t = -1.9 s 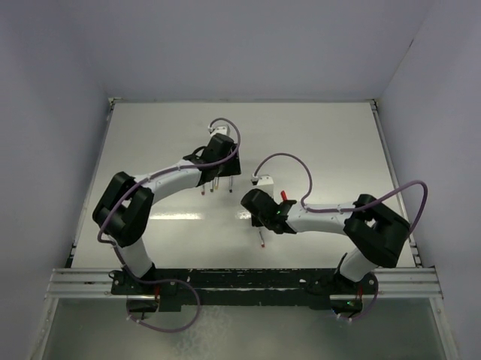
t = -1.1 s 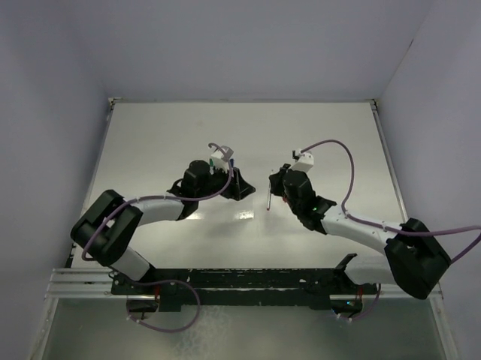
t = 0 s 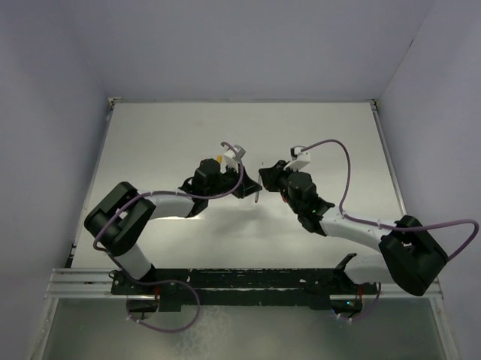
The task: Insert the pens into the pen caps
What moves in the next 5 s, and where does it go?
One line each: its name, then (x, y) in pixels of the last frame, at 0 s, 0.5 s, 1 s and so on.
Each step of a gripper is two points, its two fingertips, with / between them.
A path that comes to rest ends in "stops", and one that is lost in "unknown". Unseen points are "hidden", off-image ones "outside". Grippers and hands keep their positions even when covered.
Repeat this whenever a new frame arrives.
white pen with red end: (259, 183) (250, 186) (247, 188) (243, 191) (242, 191) (242, 190) (242, 188) (253, 190) (254, 189) stops
red pen cap: (284, 196) (284, 196) hidden (284, 196) (284, 196) hidden hidden (280, 159) (276, 155) (264, 157) (262, 158)
robot's left gripper: (261, 187)/(261, 187) (252, 190)/(252, 190) (248, 193)/(248, 193) (244, 195)/(244, 195) (243, 195)/(243, 195) (243, 195)/(243, 195) (243, 192)/(243, 192) (254, 194)/(254, 194) (256, 193)/(256, 193) (258, 192)/(258, 192) (259, 191)/(259, 191)
robot's right gripper: (260, 169)/(262, 169) (277, 177)/(284, 178) (284, 190)/(291, 190) (283, 191)/(291, 191) (282, 193)/(288, 192) (283, 193)/(283, 193) (282, 168)/(282, 168) (281, 155)/(281, 155) (277, 151)/(277, 151) (265, 153)/(265, 153) (263, 154)/(263, 154)

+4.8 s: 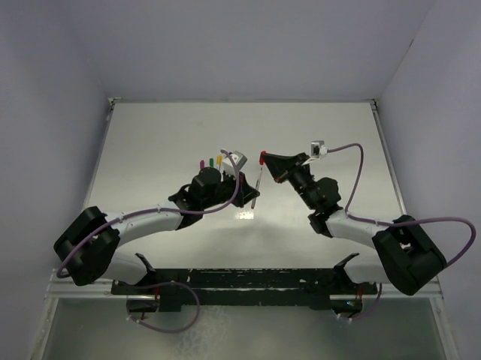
white pen with red end: (257, 187) (258, 186) (257, 187) (257, 186) (256, 184) (254, 183) (250, 179) (244, 173) (241, 175) (244, 164) (244, 171)
red pen cap: (262, 157) (262, 158) (262, 158) (262, 158) (260, 160) (256, 163) (252, 161) (245, 156) (244, 158) (245, 148) hidden
robot's left gripper: (259, 192)/(259, 192) (259, 191)/(259, 191) (259, 192)/(259, 192) (259, 191)/(259, 191) (257, 190)/(257, 190) (257, 188)/(257, 188) (254, 182)/(254, 182) (245, 173)/(245, 173) (242, 176)/(242, 176) (246, 165)/(246, 165) (246, 173)/(246, 173)
robot's right gripper: (264, 153)/(264, 153) (263, 154)/(263, 154) (263, 154)/(263, 154) (263, 154)/(263, 154) (263, 155)/(263, 155) (258, 160)/(258, 160) (254, 160)/(254, 160) (245, 154)/(245, 154) (243, 156)/(243, 156) (261, 159)/(270, 159) (274, 167)/(282, 167)

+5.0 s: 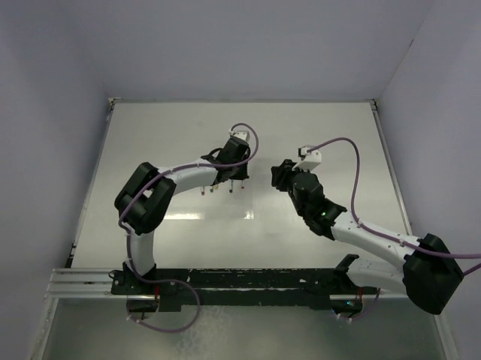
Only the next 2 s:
robot's left gripper: (245, 174)/(245, 174) (240, 178)/(245, 179) (242, 175)/(247, 175) (231, 165)/(236, 165) (178, 163)/(185, 162)
robot's right gripper: (274, 167)/(282, 167) (274, 170)/(282, 170) (275, 171)/(283, 172) (308, 166)/(316, 169) (331, 171)/(337, 175)

